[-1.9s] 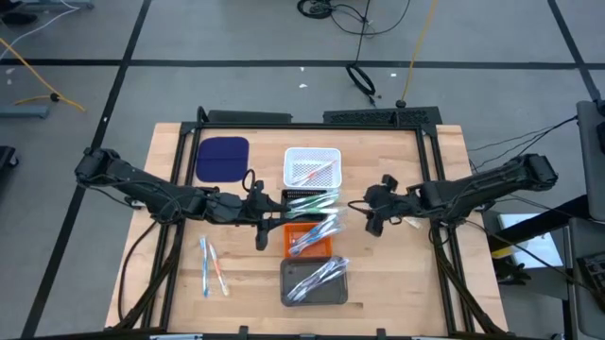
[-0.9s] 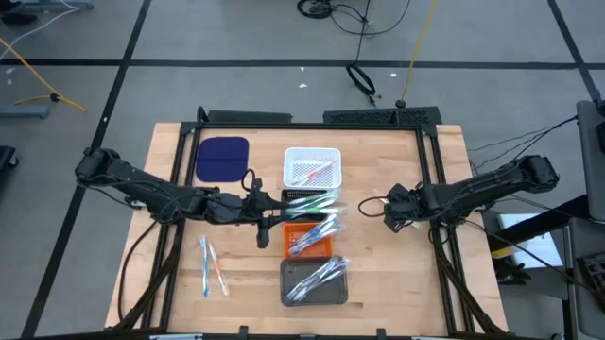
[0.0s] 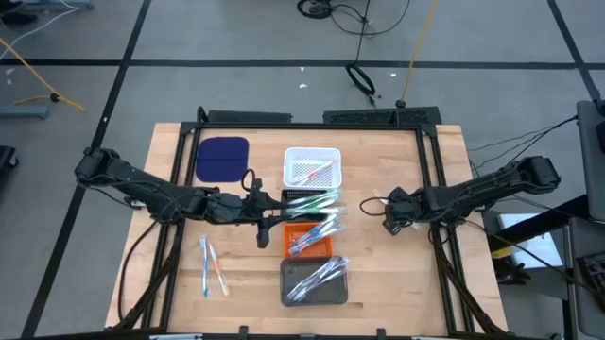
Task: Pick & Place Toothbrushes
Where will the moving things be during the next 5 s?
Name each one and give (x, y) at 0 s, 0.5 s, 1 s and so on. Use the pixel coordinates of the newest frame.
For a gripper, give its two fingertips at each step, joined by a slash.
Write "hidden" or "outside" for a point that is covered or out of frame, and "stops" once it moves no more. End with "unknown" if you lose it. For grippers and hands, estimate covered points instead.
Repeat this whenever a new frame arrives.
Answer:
wrapped orange toothbrush: (397, 209) (390, 203) (365, 197) (339, 196) (328, 197) (326, 197) (325, 197) (324, 197) (324, 197) (320, 187) (310, 166)
robot's left gripper: (291, 207)/(292, 216) (291, 207)/(292, 216) (291, 204)/(293, 213) (300, 192)/(302, 202) (315, 190)/(316, 199) (318, 186)/(320, 195) (318, 184)/(319, 193) (329, 183)/(331, 192) (331, 190)/(331, 191) (330, 182)/(330, 183) (317, 156)/(317, 156)
robot's right gripper: (398, 213)/(402, 210) (398, 211)/(398, 211) (360, 198)/(360, 197) (331, 195)/(331, 194) (323, 195)/(323, 194) (322, 196)/(322, 195) (322, 196)/(322, 195) (322, 195)/(322, 194) (322, 196)/(322, 195) (324, 190)/(328, 181) (325, 191)/(329, 181)

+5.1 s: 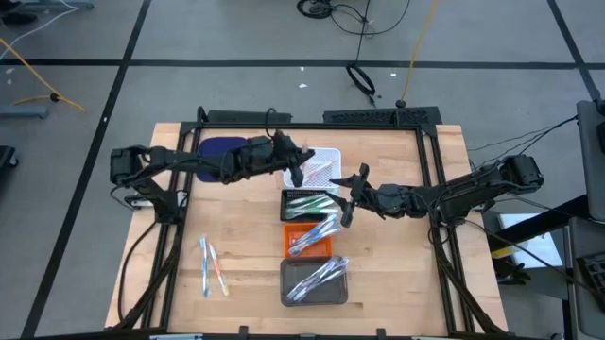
wrapped orange toothbrush: (307, 161) (307, 164) (309, 170) stops
robot's left gripper: (314, 153)/(314, 153) (316, 148)/(316, 149) (320, 156)/(321, 156) (319, 156)/(320, 157) (315, 152)/(320, 158) (277, 169)/(282, 177) (237, 207)/(244, 213) (215, 234)/(224, 236) (208, 244)/(217, 245) (208, 250)/(217, 251) (208, 252)/(218, 252)

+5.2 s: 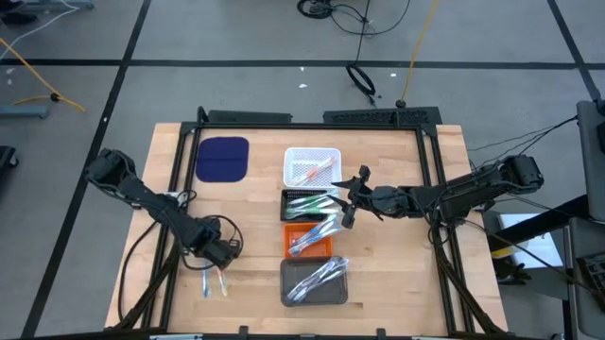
wrapped orange and white toothbrush: (219, 269) (219, 264) (244, 238) (286, 205) (296, 201) (306, 197) (316, 194) (319, 179) (317, 160) (309, 156) (301, 160)
robot's left gripper: (210, 252)/(219, 253) (224, 248)/(225, 248) (253, 227)/(253, 228) (287, 205)/(287, 205) (310, 193)/(311, 193) (322, 190)/(322, 190) (322, 189)/(322, 190) (312, 180)/(315, 190) (297, 188)/(300, 199) (295, 192)/(297, 203) (294, 192)/(296, 203)
robot's right gripper: (328, 195)/(332, 184) (328, 194)/(332, 184) (326, 197)/(330, 187) (320, 197)/(322, 186) (320, 190)/(322, 179) (321, 189)/(321, 183) (321, 186)/(321, 185) (321, 178)/(321, 177) (326, 148)/(326, 147) (318, 142)/(318, 142) (304, 151)/(304, 150)

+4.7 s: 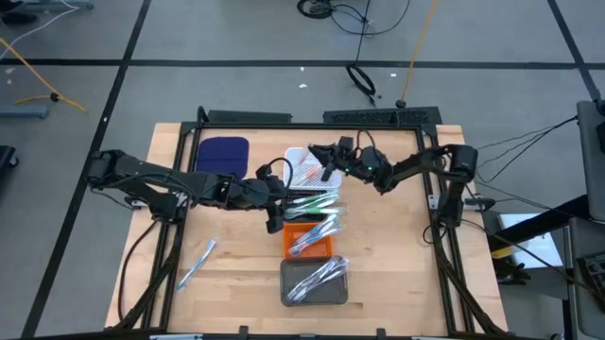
wrapped orange and white toothbrush: (304, 157) (301, 162) (305, 171) (310, 176) stops
wrapped blue toothbrush: (197, 265) (197, 265) (197, 265) (197, 265) (197, 265) (197, 265) (197, 265) (197, 265) (195, 261) (205, 252) (235, 238)
robot's left gripper: (294, 192)/(297, 203) (294, 192)/(296, 203) (292, 193)/(295, 204) (276, 192)/(280, 202) (239, 209)/(247, 217) (210, 238)/(219, 243) (201, 248)/(210, 254) (202, 251)/(208, 255) (199, 250)/(199, 251) (213, 239)/(213, 239) (242, 217)/(242, 217)
robot's right gripper: (310, 147)/(310, 146) (303, 153)/(304, 152) (302, 157)/(305, 149) (308, 156)/(313, 145) (307, 171)/(310, 159) (305, 179)/(308, 167) (305, 179)/(308, 167) (305, 179)/(308, 167) (305, 179)/(308, 167) (305, 179)/(308, 167) (303, 191)/(304, 178)

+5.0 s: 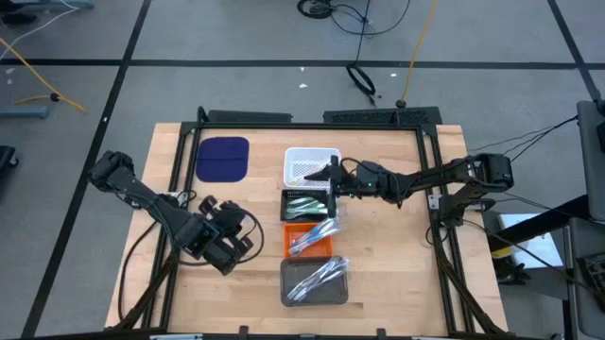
wrapped blue toothbrush: (235, 238) (278, 231) (279, 231) (279, 231) (280, 231) (271, 226) (266, 220) (280, 212) (293, 205) (297, 205) (300, 204)
robot's left gripper: (242, 217)/(242, 217) (254, 204)/(254, 204) (262, 213)/(263, 215) (270, 218)/(275, 222) (274, 226)/(280, 231) (275, 229)/(276, 230) (260, 219)/(260, 219) (282, 207)/(282, 207) (294, 203)/(294, 203) (297, 204)/(297, 205) (291, 201)/(292, 206)
robot's right gripper: (303, 191)/(304, 178) (302, 204)/(302, 189) (302, 204)/(302, 190) (302, 205)/(303, 191) (302, 205)/(303, 191) (302, 205)/(303, 191) (303, 206)/(303, 192) (302, 205)/(303, 191) (301, 200)/(301, 186) (299, 196)/(299, 195) (301, 197)/(301, 196)

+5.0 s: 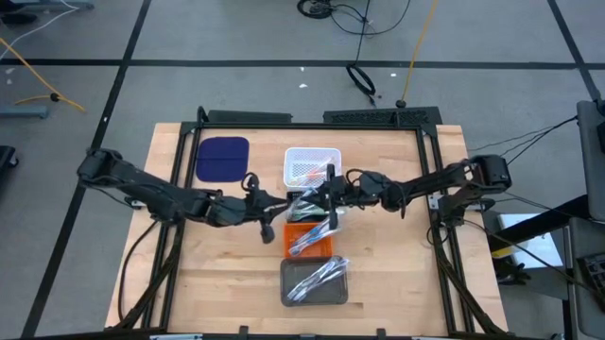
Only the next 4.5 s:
wrapped blue toothbrush: (300, 204) (304, 224) (305, 229) (305, 232) (305, 233) stops
robot's left gripper: (291, 201)/(292, 206) (280, 198)/(283, 206) (278, 202)/(280, 209) (278, 203)/(280, 210) (277, 203)/(280, 211) (277, 203)/(280, 211) (276, 202)/(279, 210) (276, 202)/(279, 210) (271, 186)/(274, 194) (263, 177)/(266, 184)
robot's right gripper: (301, 197)/(301, 196) (303, 219)/(303, 218) (306, 225)/(306, 224) (301, 230)/(301, 229) (301, 232)/(302, 228) (300, 242)/(302, 227) (306, 241)/(308, 222) (313, 229)/(316, 209) (333, 212)/(338, 194) (358, 196)/(364, 180)

